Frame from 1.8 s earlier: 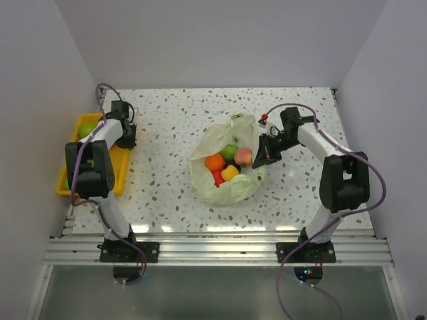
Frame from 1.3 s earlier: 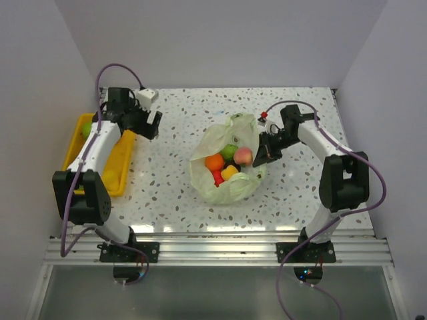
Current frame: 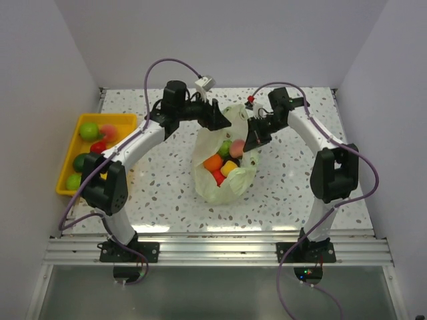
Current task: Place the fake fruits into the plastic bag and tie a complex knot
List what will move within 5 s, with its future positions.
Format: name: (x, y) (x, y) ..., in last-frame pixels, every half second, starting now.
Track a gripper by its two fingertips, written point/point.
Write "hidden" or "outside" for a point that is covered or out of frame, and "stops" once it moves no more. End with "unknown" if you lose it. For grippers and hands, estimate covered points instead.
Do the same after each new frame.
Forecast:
pale green plastic bag: (225, 155) (225, 156) (223, 155) (225, 152) (226, 149) (226, 152) (226, 160) (227, 163) (228, 155) (230, 153) (233, 159)
orange fruit: (213, 162) (213, 161) (212, 162) (218, 165) (223, 167) (225, 170) stops
pink peach: (238, 149) (238, 148) (235, 147) (231, 145) (227, 144) (227, 148) (229, 155) (230, 157) hidden hidden (234, 158)
bumpy green fruit: (225, 149) (223, 149) (220, 148) hidden hidden hidden hidden hidden (216, 145) hidden hidden
red fruit: (219, 177) (221, 176) (221, 175) (227, 174) (233, 172) (236, 173) (237, 177) (237, 178) (239, 174) stops
dark purple fruit: (232, 162) (231, 162) (230, 161) hidden hidden hidden hidden hidden (239, 142) hidden hidden
robot's left gripper: (222, 117)/(231, 124) (202, 120)/(202, 120) (200, 120)/(200, 120) (199, 120)/(199, 120) (173, 111)/(174, 111) (166, 136)/(167, 136) (168, 156)/(168, 156) (169, 163)/(169, 163) (170, 145)/(170, 145) (191, 133)/(191, 134) (187, 165)/(187, 166)
robot's right gripper: (244, 151)/(244, 151) (245, 137)/(257, 132) (255, 160)/(263, 140) (244, 171)/(245, 169) (281, 134)/(281, 134) (289, 139)/(289, 139) (286, 161)/(286, 161) (284, 169)/(284, 169) (290, 149)/(290, 149) (280, 134)/(280, 134) (284, 137)/(284, 137)

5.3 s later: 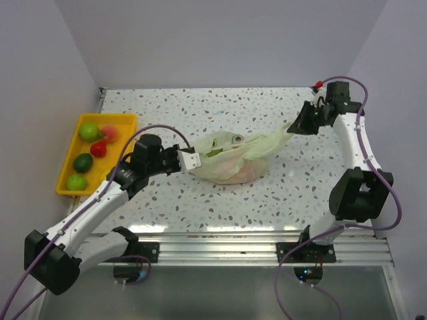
pale green plastic bag: (235, 157) (235, 162) (234, 168) (233, 167) (232, 166) stops
red fruit: (242, 174) (246, 177) (250, 180) hidden hidden hidden hidden hidden hidden hidden hidden
robot's left gripper: (188, 155)/(188, 156) (232, 161)/(232, 161) (249, 150)/(250, 151) (236, 155)/(237, 162) (214, 130)/(219, 153) (239, 123)/(241, 139) (244, 131)/(244, 134) (244, 135)/(244, 135) (244, 136)/(244, 136) (245, 130)/(245, 130) (237, 117)/(239, 130)
robot's right gripper: (288, 131)/(288, 131) (264, 131)/(264, 131) (244, 136)/(244, 136) (243, 136)/(243, 136) (246, 132)/(246, 132) (242, 133)/(243, 132) (240, 137)/(241, 135) (250, 143)/(259, 125) (250, 153)/(259, 136) (238, 153)/(245, 141) (240, 148)/(240, 148)

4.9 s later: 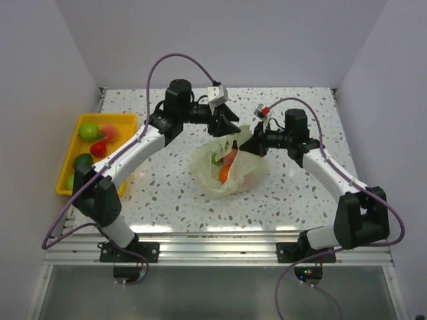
pale green plastic bag: (231, 164) (231, 165) (232, 166) (232, 167) (232, 166) (234, 170) (235, 178) (237, 168) (241, 159) (241, 166) (241, 167)
orange fruit: (228, 175) (228, 175) (228, 175) (228, 175) (229, 176) hidden (235, 203) (235, 203) hidden hidden hidden
bumpy green fruit: (218, 159) (218, 159) (218, 160) (219, 161) hidden (216, 170) (216, 179) (216, 179) hidden hidden hidden
red fruit: hidden hidden hidden hidden hidden hidden (249, 196) (250, 195) hidden hidden (252, 184)
dark purple fruit: hidden hidden hidden hidden hidden hidden (240, 163) (241, 157) (242, 151) (244, 154) hidden
robot's left gripper: (239, 118)/(240, 129) (198, 120)/(198, 146) (219, 153)/(210, 178) (220, 145)/(212, 170) (220, 161)/(220, 161) (198, 143)/(198, 143) (193, 190)/(193, 190) (198, 156)/(198, 156) (216, 164)/(216, 164) (217, 206)/(216, 206) (211, 208)/(211, 208)
robot's right gripper: (240, 147)/(240, 147) (242, 154)/(242, 154) (243, 154)/(243, 154) (244, 158)/(244, 158) (245, 157)/(245, 157) (262, 139)/(262, 139) (264, 157)/(264, 157) (267, 125)/(267, 125) (252, 144)/(252, 144) (250, 147)/(250, 147) (264, 140)/(264, 140)

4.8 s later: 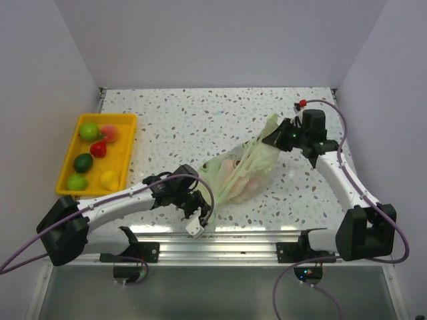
pale green plastic bag: (240, 168) (242, 165) (244, 165) (243, 168) (243, 169) (238, 176) (235, 179) (235, 174) stops
pink peach: (231, 167) (238, 164) (237, 164) (231, 167) (232, 168) hidden hidden hidden hidden (241, 173) (241, 173)
robot's left gripper: (211, 210)/(211, 210) (214, 194)/(213, 194) (215, 200)/(215, 200) (222, 205)/(221, 205) (226, 202)/(226, 202) (233, 182)/(233, 182) (230, 160)/(230, 160) (227, 143)/(227, 143) (233, 172)/(233, 172) (233, 161)/(233, 161) (235, 159)/(235, 159)
robot's right gripper: (263, 140)/(263, 140) (258, 141)/(263, 143) (255, 133)/(264, 139) (252, 131)/(262, 141) (258, 137)/(258, 137) (245, 147)/(245, 147) (245, 153)/(245, 153) (248, 135)/(248, 135) (239, 156)/(239, 156) (239, 161)/(239, 161) (234, 168)/(238, 158)

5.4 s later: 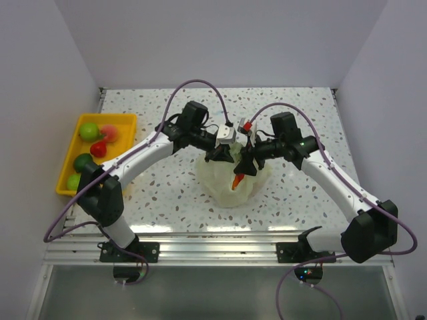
robot's left gripper: (235, 160)/(235, 161) (236, 160)/(236, 162) (234, 157)/(232, 164) (231, 159)/(231, 160) (236, 156)/(236, 159) (211, 129)/(211, 143) (229, 130)/(228, 145) (229, 136)/(229, 136) (224, 122)/(224, 123) (233, 172)/(233, 172) (237, 177)/(237, 177)
robot's right gripper: (234, 171)/(237, 160) (233, 169)/(235, 162) (234, 166)/(234, 166) (234, 171)/(236, 163) (234, 168)/(234, 167) (234, 167)/(234, 167) (235, 169)/(235, 169) (234, 163)/(234, 163) (236, 140)/(236, 140) (239, 164)/(239, 164) (240, 166)/(240, 166)

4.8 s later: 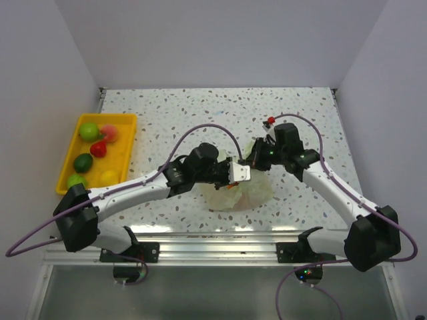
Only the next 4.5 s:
pale green plastic bag: (237, 182) (237, 183) (236, 184) (234, 184) (233, 176) (237, 164) (242, 173) (247, 181) (247, 186) (249, 187)
orange fruit: (231, 185) (230, 185) (228, 184) (226, 183) (227, 177) hidden hidden hidden (234, 183) hidden
pink peach: hidden hidden hidden (233, 178) (232, 173) hidden hidden hidden (240, 178) (243, 177)
robot's left gripper: (241, 178)/(241, 178) (228, 176)/(228, 176) (225, 180)/(225, 180) (225, 179)/(225, 179) (225, 148)/(225, 148) (234, 126)/(234, 126) (243, 113)/(243, 114) (240, 165)/(240, 165) (244, 175)/(244, 175) (239, 166)/(239, 166)
robot's right gripper: (240, 164)/(240, 164) (238, 162)/(247, 160) (236, 169)/(244, 155) (227, 173)/(227, 172) (233, 144)/(233, 144) (242, 126)/(242, 126) (251, 135)/(251, 135) (247, 146)/(247, 146) (247, 154)/(247, 154) (246, 157)/(246, 157)

